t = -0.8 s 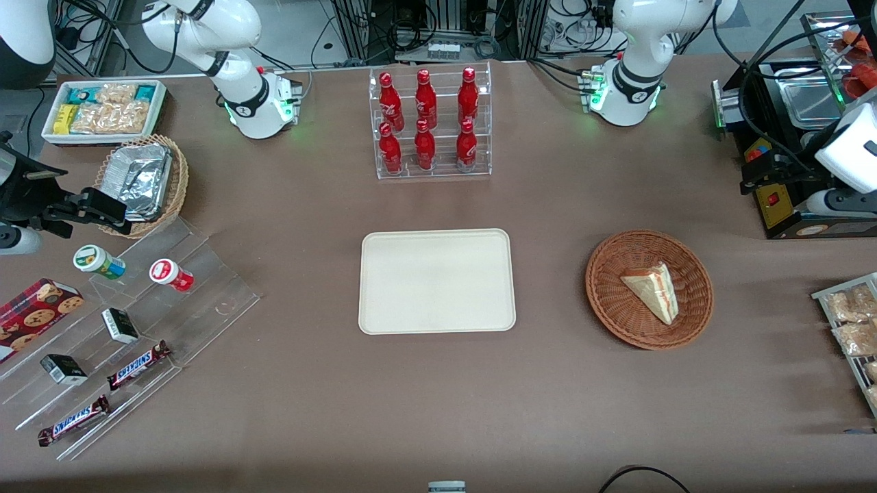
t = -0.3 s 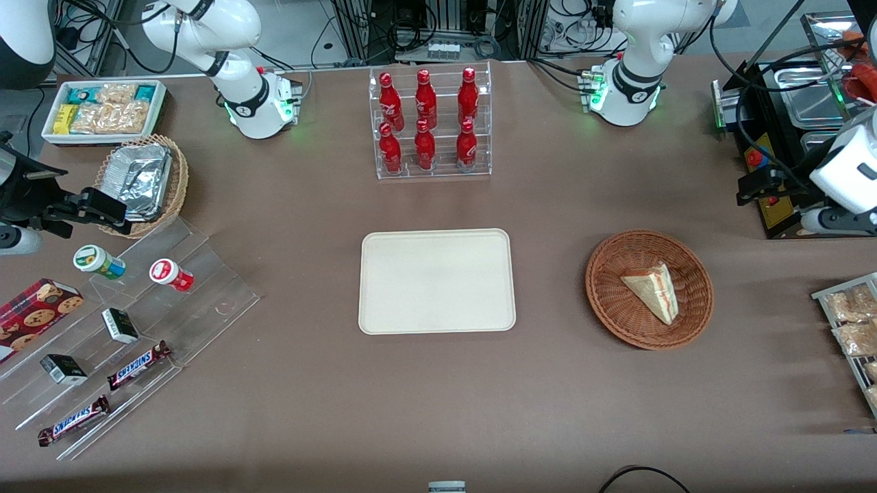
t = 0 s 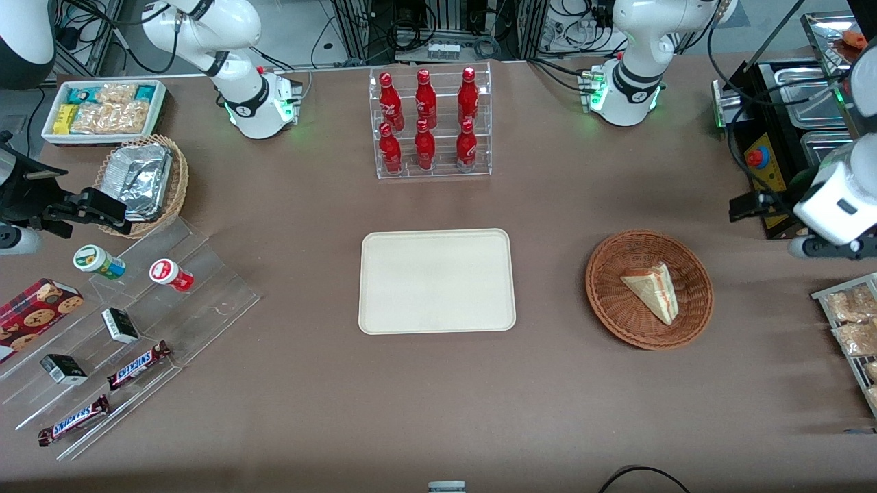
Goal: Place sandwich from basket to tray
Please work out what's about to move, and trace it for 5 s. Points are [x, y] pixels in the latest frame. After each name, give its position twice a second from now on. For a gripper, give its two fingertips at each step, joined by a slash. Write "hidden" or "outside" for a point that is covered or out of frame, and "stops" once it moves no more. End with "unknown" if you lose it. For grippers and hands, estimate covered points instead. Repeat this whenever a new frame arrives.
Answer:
gripper: [733, 217]/[787, 215] [734, 260]/[784, 251] [731, 285]/[773, 272] [712, 293]/[751, 279] [679, 303]/[713, 284] [658, 307]/[686, 285] [652, 305]/[679, 282] [645, 298]/[671, 276] [643, 296]/[669, 274] [647, 291]/[660, 279] [653, 289]/[658, 285]

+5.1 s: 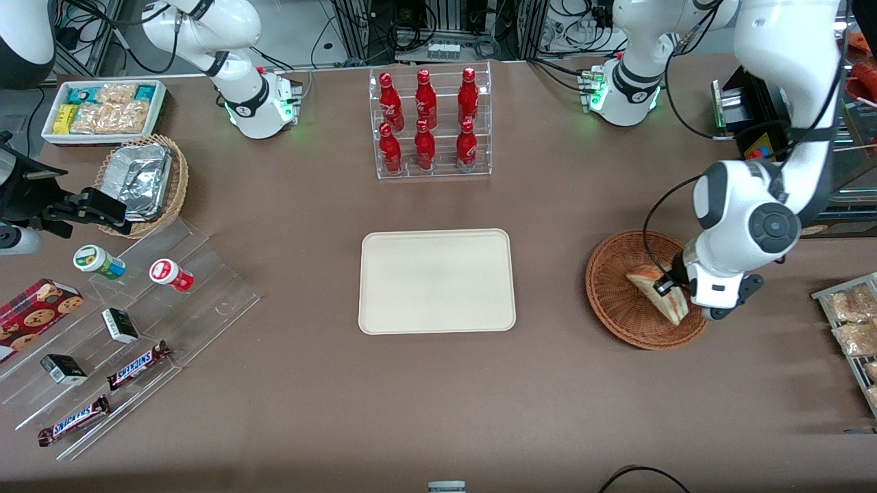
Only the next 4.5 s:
wrapped triangular sandwich: [659, 293] [609, 271] [535, 261] [484, 265] [435, 269] stops
gripper: [659, 285]/[665, 281] [618, 256]/[624, 252] [529, 239]/[536, 237] [448, 242]/[454, 242] [429, 255]/[435, 254] [422, 258]/[439, 257] [412, 255]/[449, 254] [471, 246]/[514, 234] [573, 235]/[620, 217] [651, 228]/[701, 214]

